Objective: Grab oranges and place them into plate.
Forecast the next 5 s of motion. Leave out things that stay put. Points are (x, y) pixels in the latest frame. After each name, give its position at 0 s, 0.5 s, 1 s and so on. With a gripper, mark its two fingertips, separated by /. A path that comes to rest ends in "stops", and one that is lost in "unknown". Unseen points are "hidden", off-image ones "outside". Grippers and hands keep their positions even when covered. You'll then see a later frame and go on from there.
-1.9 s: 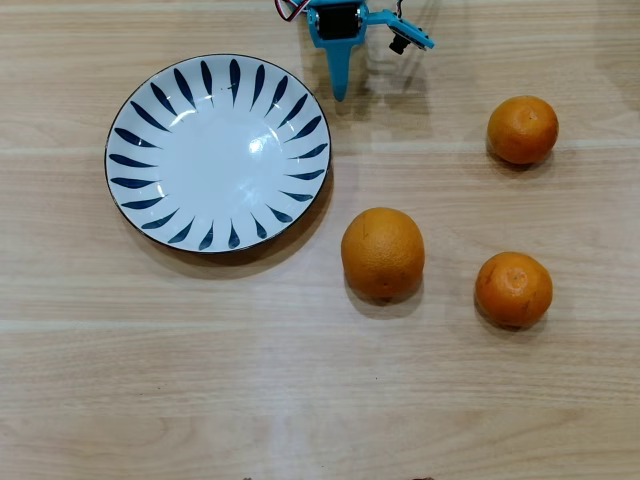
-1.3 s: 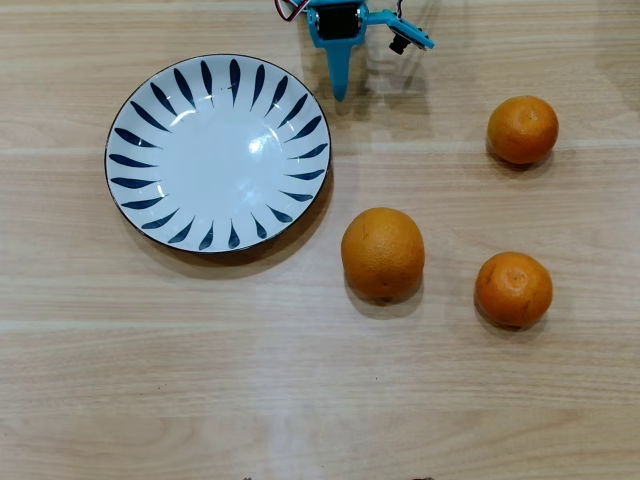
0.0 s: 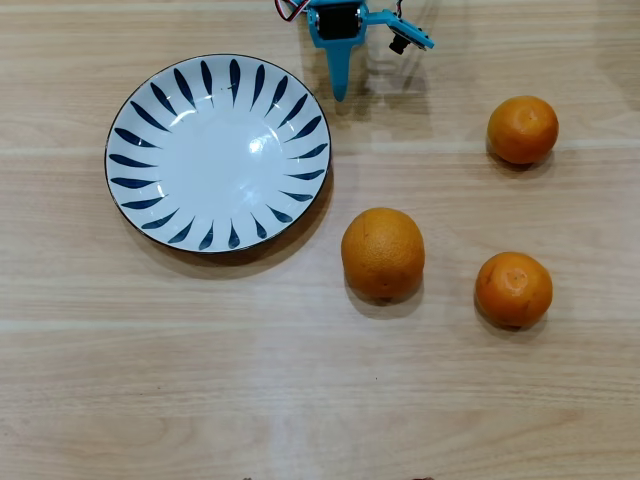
gripper: (340, 100)/(340, 100) (341, 100)/(341, 100) (353, 84)/(353, 84) (382, 93)/(382, 93) (404, 125)/(404, 125) (427, 137)/(414, 142) (446, 131)/(383, 155) (455, 202)/(391, 222) (416, 242)/(355, 254) (417, 261)/(357, 270) (418, 262)/(369, 270)

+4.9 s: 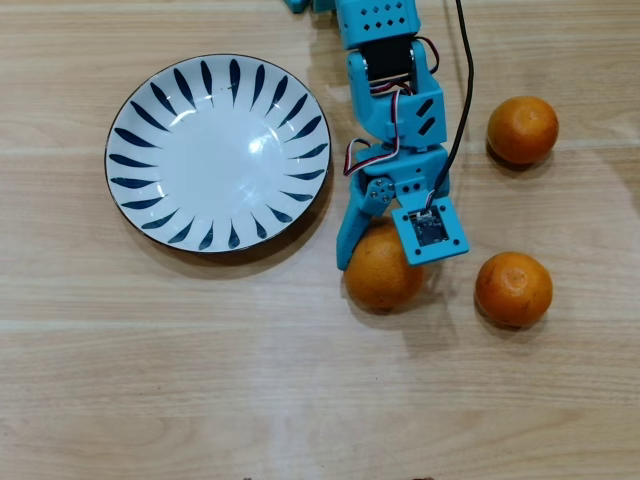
large orange: (384, 264) (347, 225) (199, 101) (215, 98) (231, 95) (250, 98) (259, 101) stops
gripper: (417, 262)/(368, 270) (383, 227)/(330, 234) (236, 113)/(186, 101) (233, 98)/(188, 85) (241, 100)/(184, 86) (416, 136)/(349, 152) (558, 228)/(501, 259) (571, 270)/(516, 299) (557, 280)/(501, 306) (552, 291)/(498, 315) (553, 294)/(503, 316)

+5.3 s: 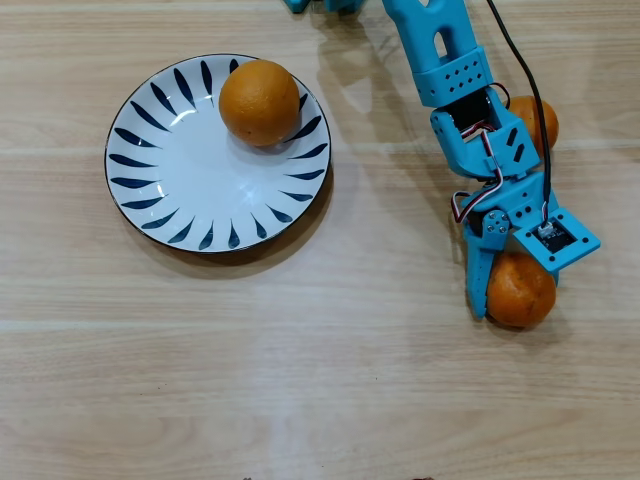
small orange: (518, 289) (442, 237) (249, 151) (180, 107) (186, 110) stops
gripper: (553, 294)/(505, 315) (478, 247)/(426, 264) (282, 174)/(226, 169) (191, 114)/(140, 97) (206, 116)/(147, 101) (365, 65)/(299, 76) (513, 34)/(481, 51) (574, 87)/(530, 119) (553, 117)/(506, 142) (563, 134)/(520, 159) (566, 129)/(524, 155)

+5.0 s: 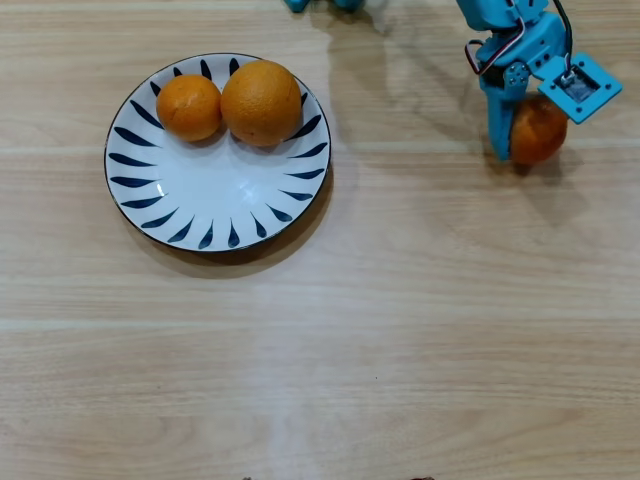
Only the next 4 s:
small orange: (533, 130) (424, 146) (305, 154) (180, 138) (187, 141) (201, 152) (216, 163) stops
gripper: (566, 129)/(524, 155) (535, 142)/(486, 169) (326, 181)/(264, 179) (200, 164)/(148, 147) (215, 165)/(145, 144) (238, 161)/(167, 144) (299, 106)/(298, 106) (345, 105)/(345, 105) (344, 99)/(344, 99)

